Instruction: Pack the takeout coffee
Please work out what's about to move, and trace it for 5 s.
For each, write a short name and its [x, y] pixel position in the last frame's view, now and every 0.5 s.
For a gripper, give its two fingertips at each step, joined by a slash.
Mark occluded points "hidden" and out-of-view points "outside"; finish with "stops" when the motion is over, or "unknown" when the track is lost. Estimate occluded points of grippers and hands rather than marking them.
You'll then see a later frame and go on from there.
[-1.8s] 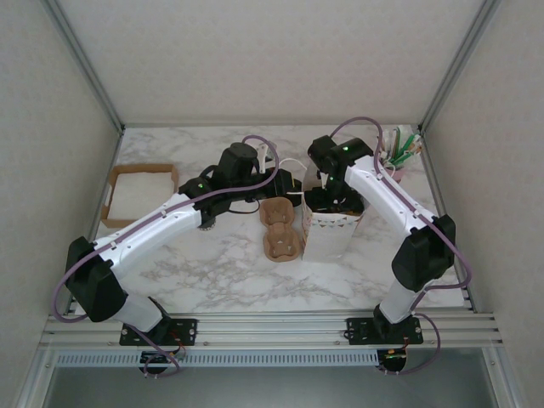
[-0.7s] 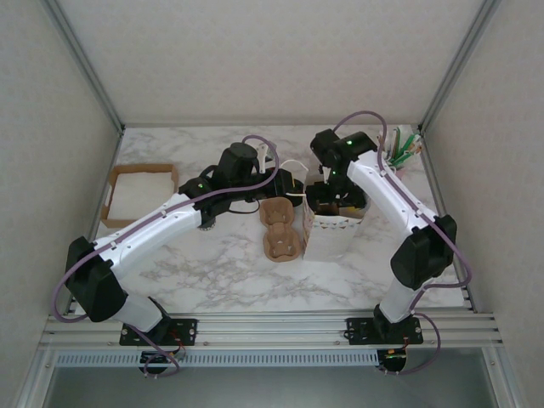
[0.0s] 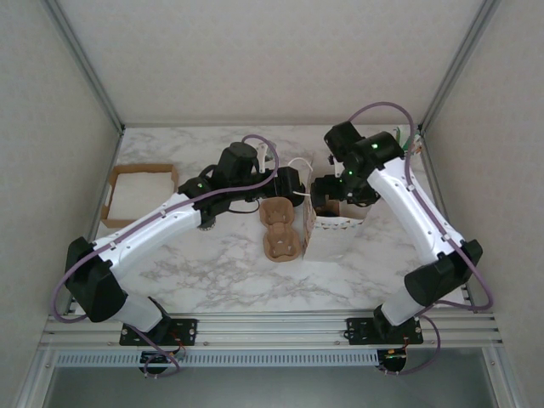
robot's left gripper: [281, 182]/[299, 178] [274, 172]/[299, 168] [257, 158]/[281, 156] [234, 163]/[258, 159] [208, 172]/[233, 166] [244, 162]/[272, 157] [257, 145]/[281, 139] [264, 146]/[285, 140] [264, 150]/[285, 145] stops
robot's right gripper: [321, 203]/[355, 202] [328, 198]/[361, 197] [339, 195]/[371, 195] [353, 210]/[384, 209] [358, 224]/[389, 222] [371, 185]/[392, 188] [403, 168]/[412, 174] [407, 165]/[412, 171] [401, 162]/[406, 167] [402, 155]/[408, 162] [400, 156]/[405, 162]

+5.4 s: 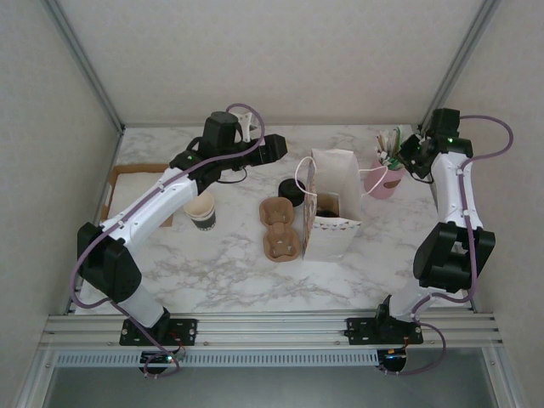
green wrapped straw: [397, 161] [400, 158] [403, 156] [412, 134] [387, 117] [353, 144] [341, 168] [335, 189] [328, 209] stops
robot's left gripper: [264, 150]/[285, 145] [263, 149]/[284, 144] [254, 140]/[276, 135] [240, 132]/[263, 127] [232, 134]/[256, 129] [219, 138]/[246, 129] [176, 150]/[202, 134] [133, 186]/[153, 166] [128, 210]/[145, 194] [133, 207]/[149, 195] [138, 204]/[148, 197]
robot's right gripper: [400, 158]/[402, 161] [403, 160]/[403, 160] [424, 144]/[424, 144] [437, 130]/[437, 130] [415, 112]/[415, 112] [377, 132]/[377, 132] [360, 155]/[360, 155] [344, 157]/[351, 161] [344, 149]/[365, 157] [345, 153]/[367, 161] [344, 154]/[367, 162]

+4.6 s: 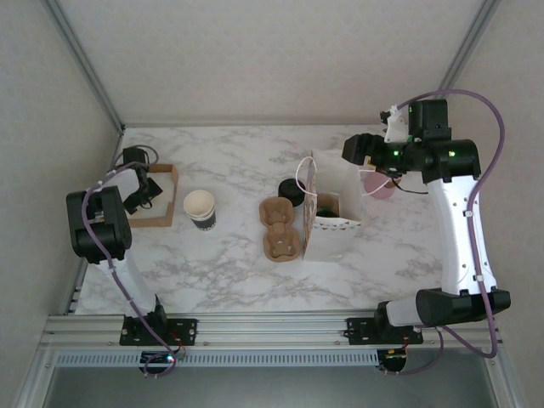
white paper napkin: [141, 196] [142, 195] [142, 194] [139, 189] [132, 168] [171, 105] [246, 76] [285, 100] [325, 124] [348, 145] [345, 160]
robot's left gripper: [134, 207]/[151, 195] [138, 203]/[148, 197] [138, 199]/[144, 195] [135, 192]/[138, 190] [126, 165]/[126, 165] [171, 108]/[172, 108] [240, 80]/[240, 80] [324, 94]/[325, 94] [347, 135]/[347, 134] [340, 146]/[340, 145] [336, 162]/[337, 162]
robot's right gripper: [345, 153]/[367, 162] [344, 154]/[367, 162] [344, 155]/[367, 164] [344, 156]/[367, 165] [349, 155]/[378, 165] [373, 157]/[406, 169] [388, 158]/[423, 173] [404, 166]/[439, 186] [425, 173]/[463, 197] [421, 174]/[459, 196] [407, 172]/[443, 193]

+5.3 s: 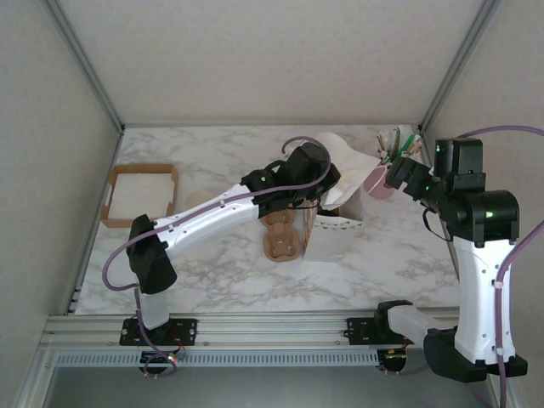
white paper napkin: [343, 169] [338, 171] [338, 178] [338, 184] [337, 189] [336, 194] [336, 194] [336, 193] [336, 191] [336, 189] [343, 190]
robot's left gripper: [335, 174]/[336, 173] [329, 175]/[330, 175] [327, 177]/[332, 172] [325, 174]/[340, 164] [282, 153]/[304, 140] [228, 162]/[247, 146] [218, 165]/[236, 149] [208, 162]/[230, 145] [162, 162]/[188, 143] [136, 195]/[165, 173] [124, 218]/[152, 200]
robot's right gripper: [399, 172]/[436, 191] [373, 170]/[397, 179] [359, 168]/[366, 171] [351, 166]/[361, 170] [338, 167]/[351, 169] [332, 170]/[338, 171] [328, 179]/[334, 179] [328, 181]/[336, 181] [344, 150]/[379, 155] [375, 172]/[415, 177] [388, 195]/[422, 206]

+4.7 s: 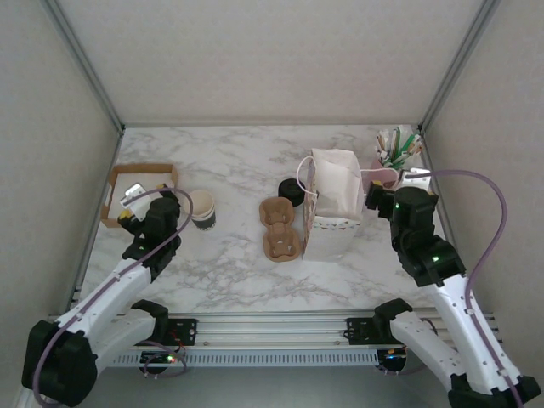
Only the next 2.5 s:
robot's left gripper: [128, 209]/[156, 188] [123, 220]/[151, 204] [127, 212]/[156, 198] [128, 208]/[157, 194] [137, 202]/[165, 191] [142, 199]/[171, 190]
robot's right gripper: [380, 183]/[418, 191] [381, 199]/[412, 211] [372, 197]/[402, 206] [366, 196]/[396, 202] [362, 199]/[392, 204] [355, 195]/[383, 197]

